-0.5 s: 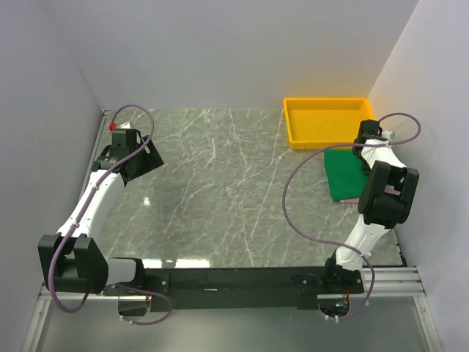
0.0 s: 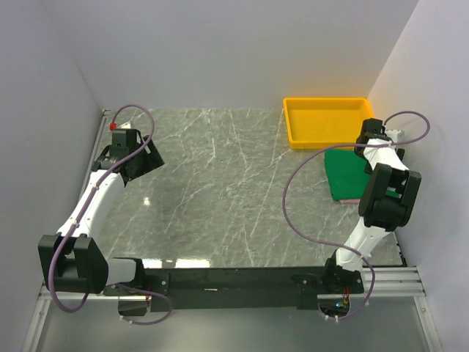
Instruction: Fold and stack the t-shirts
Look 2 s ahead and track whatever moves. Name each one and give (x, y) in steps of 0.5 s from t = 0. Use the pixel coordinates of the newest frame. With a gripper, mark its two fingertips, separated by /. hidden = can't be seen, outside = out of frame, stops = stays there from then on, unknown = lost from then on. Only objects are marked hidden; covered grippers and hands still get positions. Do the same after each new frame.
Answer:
robot's left gripper: (143, 172)/(162, 162) (143, 165)/(164, 155) (124, 172)/(147, 160) (105, 190)/(128, 174) (108, 185)/(132, 172)
robot's right gripper: (382, 177)/(399, 181) (393, 147)/(413, 163) (366, 164)/(391, 178) (345, 186)/(369, 196) (345, 185)/(369, 193)

